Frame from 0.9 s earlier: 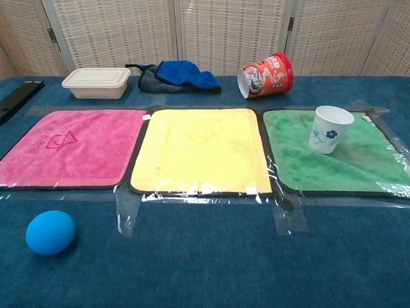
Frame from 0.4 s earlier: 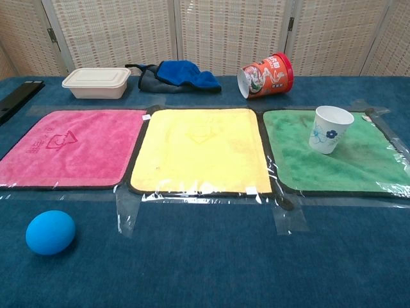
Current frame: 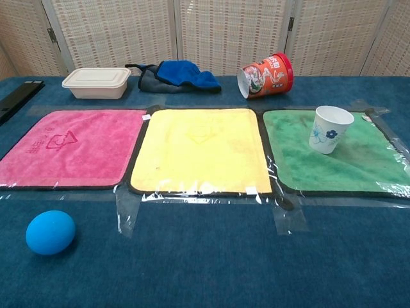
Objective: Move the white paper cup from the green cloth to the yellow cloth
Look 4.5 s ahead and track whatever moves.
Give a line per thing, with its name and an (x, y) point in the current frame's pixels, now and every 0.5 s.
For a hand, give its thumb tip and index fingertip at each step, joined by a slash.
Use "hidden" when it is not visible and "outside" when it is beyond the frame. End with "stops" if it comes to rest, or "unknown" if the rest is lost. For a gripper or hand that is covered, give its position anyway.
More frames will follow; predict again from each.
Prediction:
white paper cup with floral print: (330, 129) (330, 129) (330, 129) (304, 130) (272, 139) (262, 142) (261, 142) (237, 137) (220, 136) (218, 137)
five-fingered robot hand: outside (409, 126)/(382, 73) (369, 129)/(345, 78) (331, 124)/(307, 72) (290, 111)/(263, 54) (304, 114)/(276, 55) (291, 137)/(261, 81) (256, 137)/(227, 82) (240, 117)/(211, 56) (325, 105)/(291, 36)

